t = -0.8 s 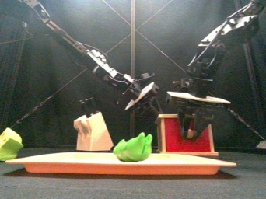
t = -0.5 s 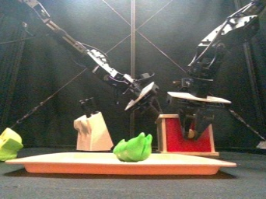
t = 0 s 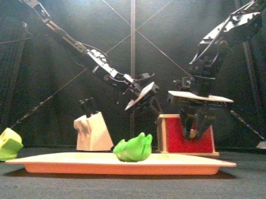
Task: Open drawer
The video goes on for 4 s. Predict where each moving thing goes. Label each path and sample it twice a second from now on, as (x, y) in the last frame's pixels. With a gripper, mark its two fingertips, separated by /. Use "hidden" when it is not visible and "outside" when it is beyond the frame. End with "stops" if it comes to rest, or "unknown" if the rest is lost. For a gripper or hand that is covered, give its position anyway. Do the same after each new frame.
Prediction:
red drawer with wooden knob: (189, 135) (191, 135) (193, 135) (196, 135) (199, 135) stops
left gripper: (160, 117)/(162, 115) (160, 117)/(162, 115) (160, 117)/(162, 115) (160, 117)/(162, 115) (160, 117)/(162, 115) (160, 117)/(162, 115) (160, 117)/(162, 115) (162, 109)/(164, 107) (165, 98)/(167, 95)
right gripper: (187, 139)/(198, 139) (189, 139)/(200, 140) (191, 140)/(202, 140) (194, 140)/(205, 141) (197, 141)/(209, 142) (197, 142)/(214, 143) (195, 139)/(218, 142) (194, 132)/(217, 137) (194, 130)/(217, 135)

